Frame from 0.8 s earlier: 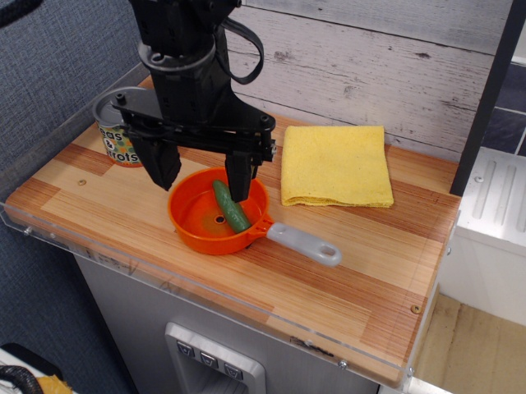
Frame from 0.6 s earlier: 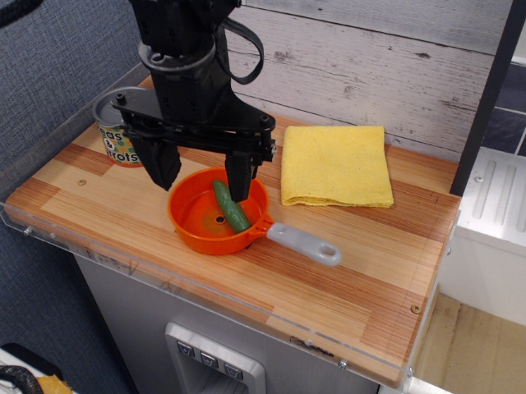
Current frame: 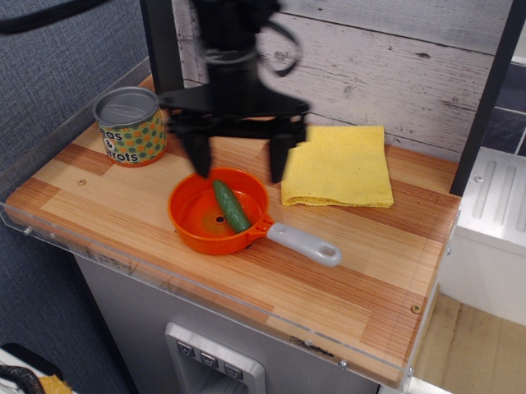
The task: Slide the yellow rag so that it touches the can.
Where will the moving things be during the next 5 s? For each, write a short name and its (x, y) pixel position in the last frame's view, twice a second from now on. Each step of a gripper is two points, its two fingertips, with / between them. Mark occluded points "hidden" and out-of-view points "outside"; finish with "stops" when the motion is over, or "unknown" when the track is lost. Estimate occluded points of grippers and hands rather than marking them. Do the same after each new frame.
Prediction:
yellow rag: (336, 166) (336, 166) (335, 167) (335, 167) (326, 168) (315, 168) (284, 165) (253, 153) (240, 148) (230, 147) (228, 146)
black robot gripper: (203, 176)/(276, 181) (278, 163)/(339, 158) (308, 167)/(345, 165) (338, 172)/(351, 172) (333, 173)/(341, 174) (319, 174)/(327, 176) (287, 171)/(293, 173) (257, 160)/(263, 163) (242, 157)/(250, 159) (227, 151)/(239, 155) (210, 132)/(237, 145)

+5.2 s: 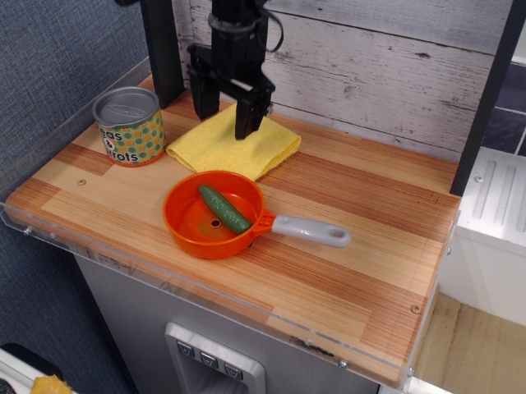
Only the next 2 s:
black robot gripper: (203, 119)/(241, 139) (196, 106)/(236, 131) (196, 103)/(243, 130) (215, 126)/(272, 159) (254, 148)/(316, 189)

